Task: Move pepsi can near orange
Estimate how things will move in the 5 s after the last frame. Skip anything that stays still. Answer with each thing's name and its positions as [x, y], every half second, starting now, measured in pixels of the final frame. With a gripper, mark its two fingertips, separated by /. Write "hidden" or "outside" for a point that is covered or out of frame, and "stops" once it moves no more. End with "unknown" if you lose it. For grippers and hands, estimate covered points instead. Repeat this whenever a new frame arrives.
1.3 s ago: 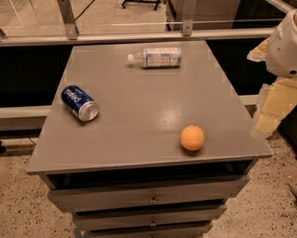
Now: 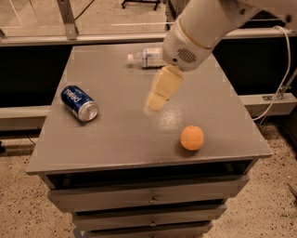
blue pepsi can: [80, 103] [80, 103] [80, 103] [80, 103] [80, 103] [85, 94] [97, 80] [133, 78] [160, 82] [177, 89] [184, 96]
robot gripper: [148, 113]/[170, 55] [111, 115]/[136, 61] [74, 116]/[102, 67] [53, 118]/[82, 74] [65, 121]/[87, 86] [81, 110]/[90, 89] [95, 96]/[103, 76] [130, 92]/[139, 73] [155, 96]/[165, 77] [171, 103]/[182, 84] [177, 109]/[190, 91]

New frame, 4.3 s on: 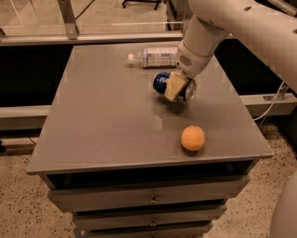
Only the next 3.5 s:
blue pepsi can: [174, 87] [181, 94] [188, 101] [188, 104] [189, 106] stops
robot gripper: [169, 100]/[180, 82] [175, 107]/[187, 89] [181, 113]/[194, 95] [180, 117]/[195, 97] [173, 118]/[204, 98] [165, 119]/[213, 97] [168, 110]/[218, 88] [182, 96]/[228, 77]

